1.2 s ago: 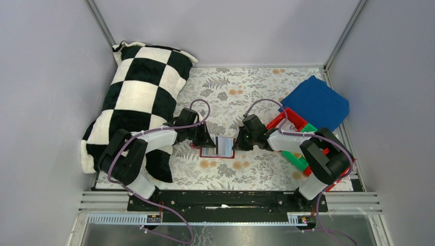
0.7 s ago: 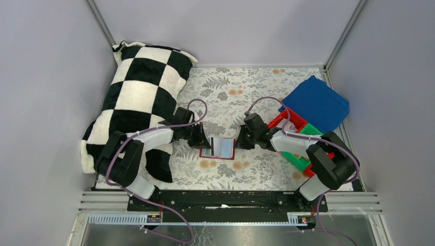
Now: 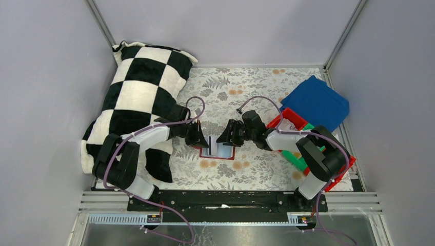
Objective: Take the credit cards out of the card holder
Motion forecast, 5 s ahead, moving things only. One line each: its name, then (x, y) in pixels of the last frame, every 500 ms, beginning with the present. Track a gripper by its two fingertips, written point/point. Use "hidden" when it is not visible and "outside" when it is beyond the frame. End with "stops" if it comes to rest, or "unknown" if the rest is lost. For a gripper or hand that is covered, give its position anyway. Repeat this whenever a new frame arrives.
grey credit card with black stripe: (213, 145) (211, 147) (214, 146) (215, 146) (215, 145) (213, 145) (213, 144) (224, 136) (270, 132) (283, 132) (283, 131)
robot's left gripper: (208, 146)/(208, 146) (206, 148)/(206, 148) (210, 147)/(210, 147) (210, 145)/(210, 145) (209, 146)/(209, 146) (207, 148)/(207, 148) (208, 148)/(208, 148) (206, 135)/(209, 133) (202, 127)/(207, 125) stops
robot's right gripper: (216, 141)/(222, 143) (213, 143)/(219, 146) (213, 145)/(219, 148) (213, 145)/(218, 148) (216, 148)/(217, 149) (215, 146)/(216, 147) (215, 146)/(215, 146) (225, 137)/(225, 137) (278, 125)/(278, 125) (289, 122)/(289, 122) (277, 115)/(289, 118)

